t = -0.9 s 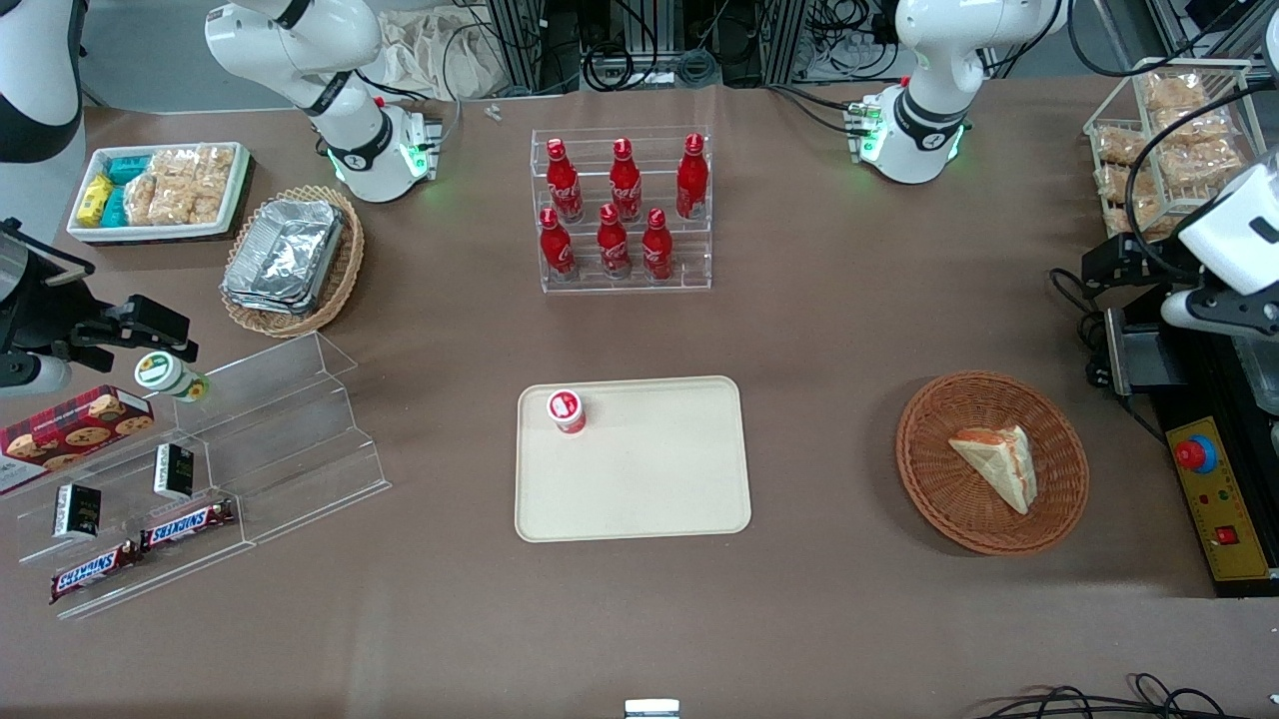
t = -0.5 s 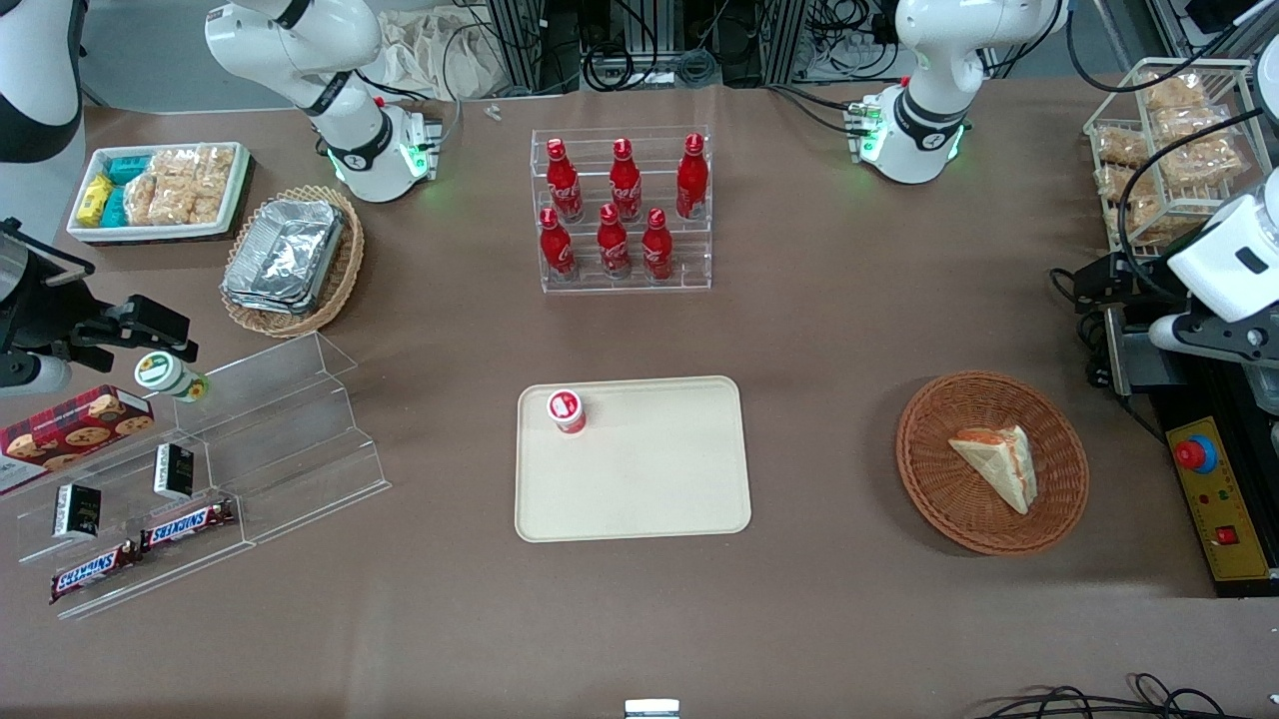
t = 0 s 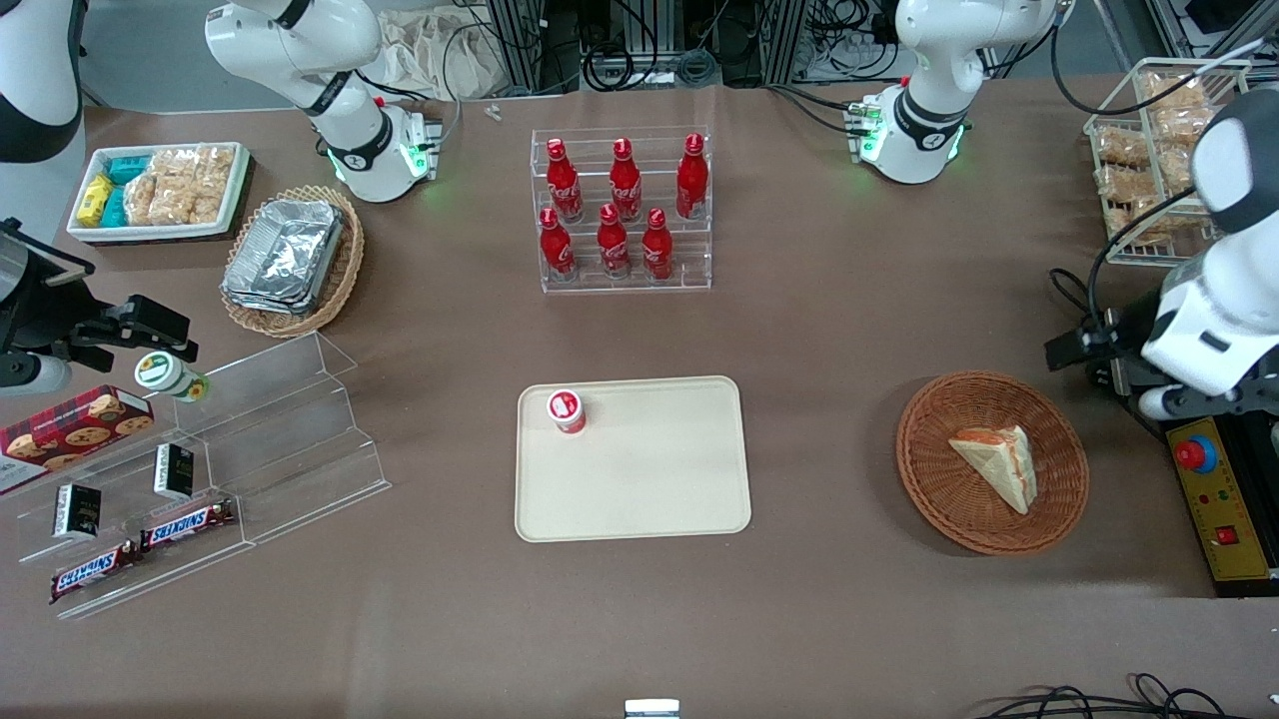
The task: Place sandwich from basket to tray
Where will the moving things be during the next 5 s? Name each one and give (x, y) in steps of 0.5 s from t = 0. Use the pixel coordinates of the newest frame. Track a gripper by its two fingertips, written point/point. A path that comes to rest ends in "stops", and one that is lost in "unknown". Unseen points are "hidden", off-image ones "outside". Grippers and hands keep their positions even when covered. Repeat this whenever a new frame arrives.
triangular sandwich: (1001, 463) (1001, 463) (1001, 463) (1001, 464) (1003, 468) (1004, 471) (972, 467) (889, 450) (806, 433) (735, 430) (705, 445)
gripper: (1051, 367)/(1124, 358) (1038, 413)/(1095, 391) (1011, 443)/(1054, 411) (1003, 451)/(1043, 417) (994, 464)/(1031, 430) (995, 468)/(1011, 450) (1020, 458)/(1028, 448) (1022, 379)/(1035, 370) (822, 365)/(836, 361) (714, 412)/(727, 411) (704, 435)/(716, 435)

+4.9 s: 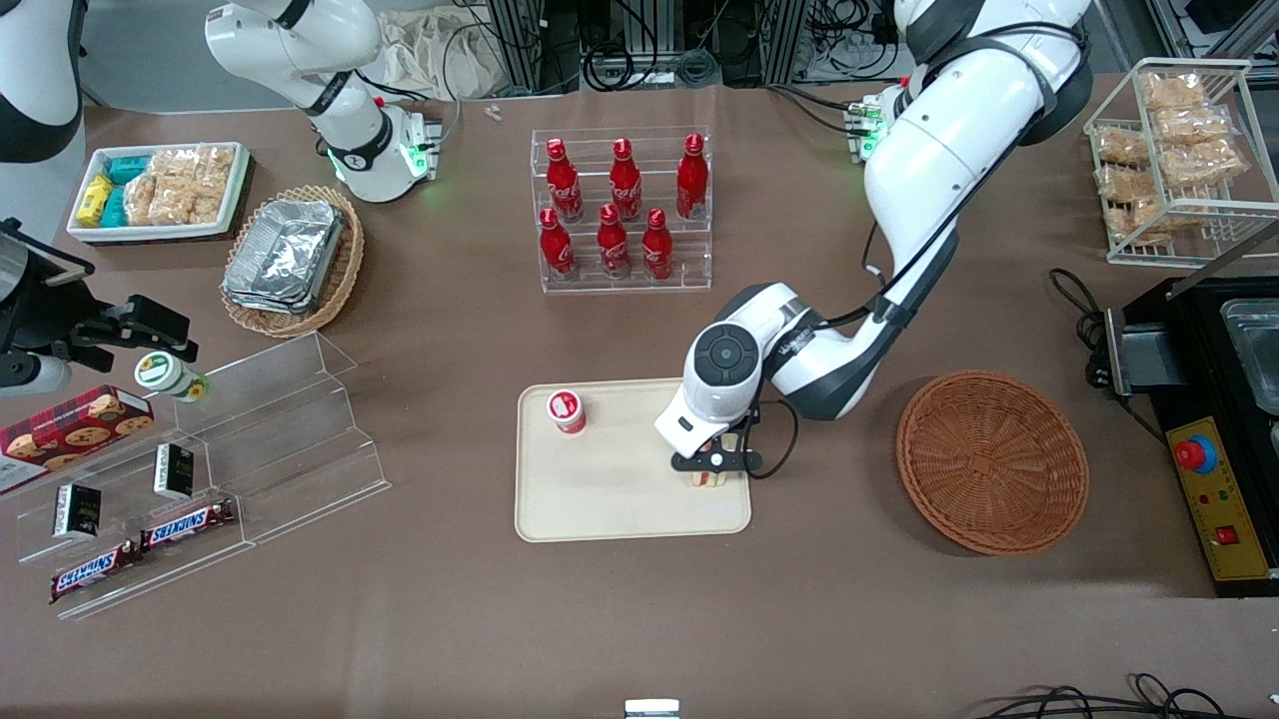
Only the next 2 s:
gripper: (705, 432)/(717, 432) (693, 443)/(733, 442) (744, 437)/(805, 427) (898, 398)/(968, 388) (1045, 344)/(1121, 353)

